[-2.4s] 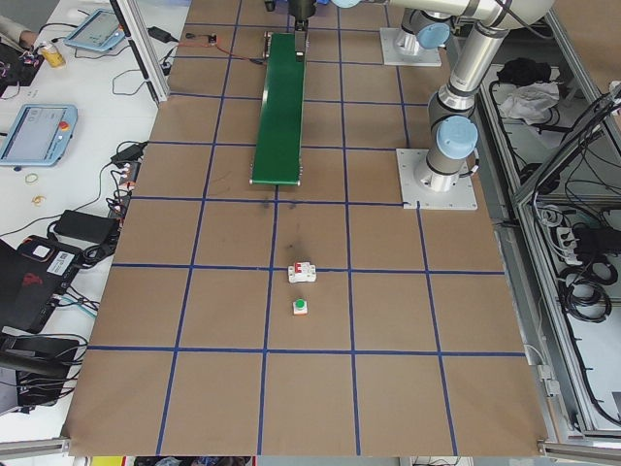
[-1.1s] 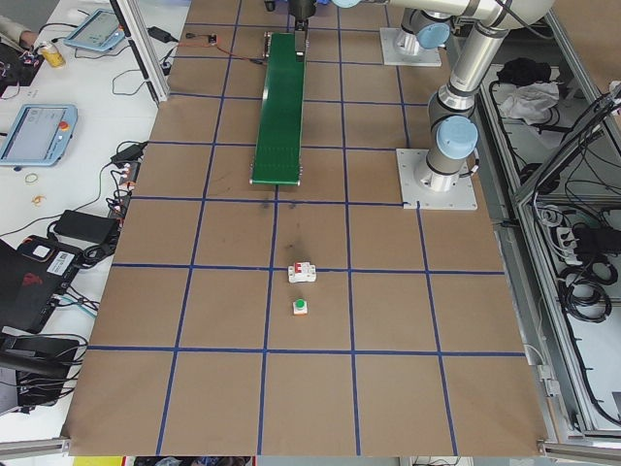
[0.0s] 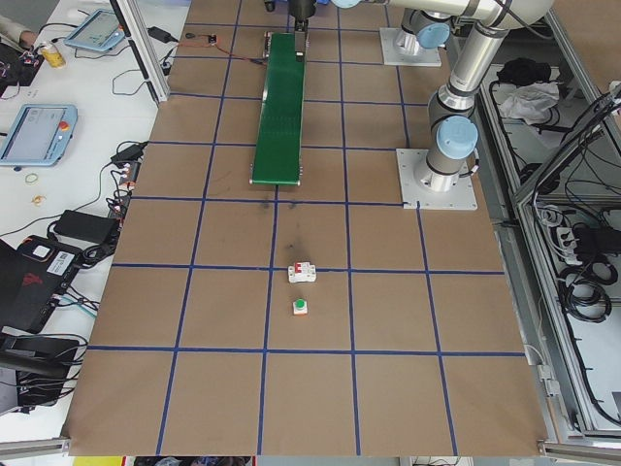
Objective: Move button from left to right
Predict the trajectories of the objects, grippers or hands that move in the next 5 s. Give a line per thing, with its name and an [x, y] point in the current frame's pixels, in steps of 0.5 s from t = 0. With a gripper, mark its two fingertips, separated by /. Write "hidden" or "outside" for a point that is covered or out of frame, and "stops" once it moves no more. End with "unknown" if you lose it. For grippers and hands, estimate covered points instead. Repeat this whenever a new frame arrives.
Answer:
green push button with white base: [300, 307] [300, 307] [300, 307] [300, 307] [300, 307] [300, 307] [300, 307] [300, 307] [298, 308] [296, 308] [293, 295]
robot's left gripper: [299, 63]/[301, 44] [291, 101]/[284, 80] [306, 190]/[287, 167] [302, 285]/[286, 256] [285, 321]/[275, 290] [295, 313]/[290, 283] [297, 313]/[293, 283] [299, 314]/[297, 288] [303, 312]/[302, 300] [300, 305]/[300, 305] [294, 300]/[294, 300]

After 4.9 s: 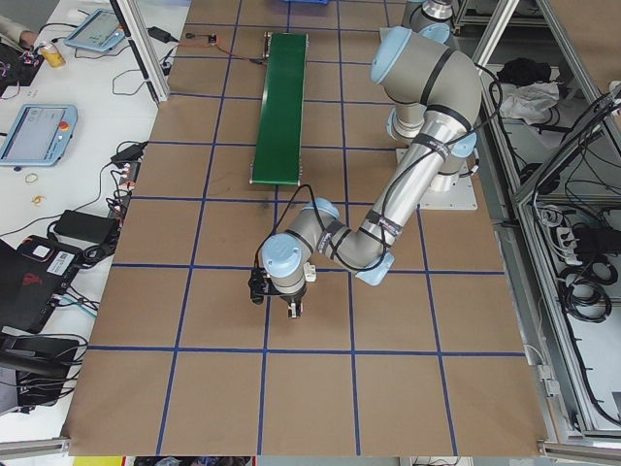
green push button with white base: [295, 309] [289, 255] [283, 201] [281, 171] [281, 146] [278, 130] [275, 127] [272, 135] [273, 141] [274, 146] [276, 148]
robot's left gripper: [297, 303]/[297, 303] [286, 267]/[286, 267] [282, 187]/[282, 187] [287, 155]/[287, 155] [283, 137]/[283, 137] [280, 117]/[280, 117] [271, 123]/[271, 123] [273, 136]/[273, 136] [274, 143]/[274, 143] [274, 145]/[274, 145] [283, 146]/[270, 146]
robot's right gripper: [320, 4]/outside [320, 4]/outside [320, 4]/outside [320, 4]/outside [320, 4]/outside [320, 4]/outside [321, 5]/outside [319, 8]/outside [304, 19]/[301, 4] [295, 26]/[294, 14] [290, 27]/[289, 16]

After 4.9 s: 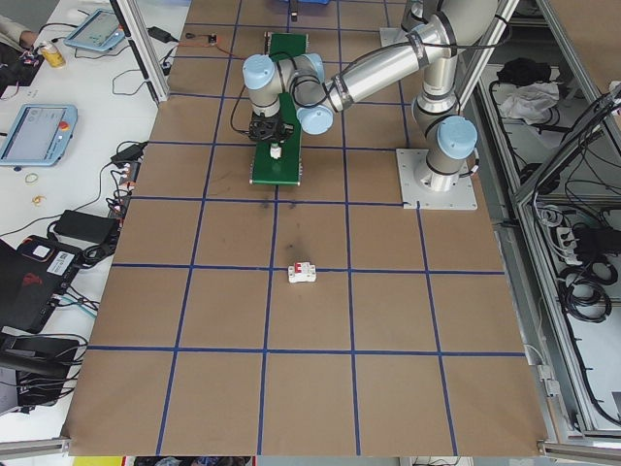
green push button with white base: [276, 149] [277, 144] [279, 136] [280, 121] [282, 107] [283, 94] [284, 82] [285, 70] [285, 60] [286, 49] [287, 41]
robot's left gripper: [279, 146]/[274, 146] [288, 144]/[265, 143] [289, 140]/[266, 138] [297, 135]/[274, 125] [297, 120]/[280, 103] [292, 84]/[282, 65] [291, 70]/[287, 50] [291, 65]/[291, 45] stops
robot's right gripper: [291, 26]/[290, 15] [287, 31]/[286, 20] [284, 29]/[283, 18] [280, 29]/[280, 18] [278, 31]/[278, 21] [276, 34]/[278, 24] [274, 37]/[277, 28] [275, 48]/[280, 39] [277, 60]/[281, 52] [286, 62]/[286, 61] [287, 48]/[287, 46]

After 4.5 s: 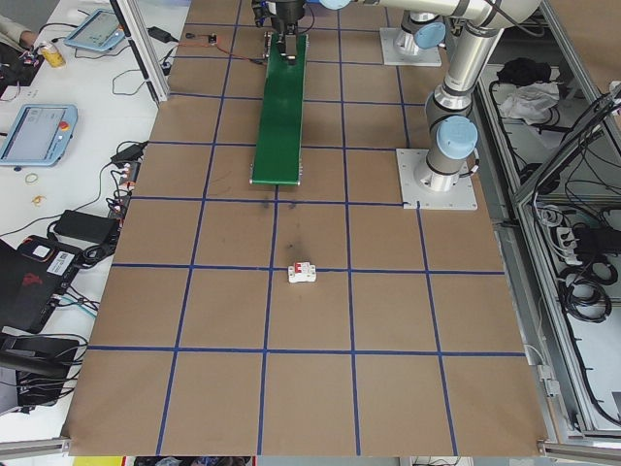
green push button with white base: [286, 49] [287, 41] [287, 35] hidden hidden hidden hidden hidden hidden hidden hidden
robot's right gripper: [286, 62]/[286, 60] [287, 47]/[287, 46] [281, 5]/[281, 4] outside outside outside outside outside outside outside outside

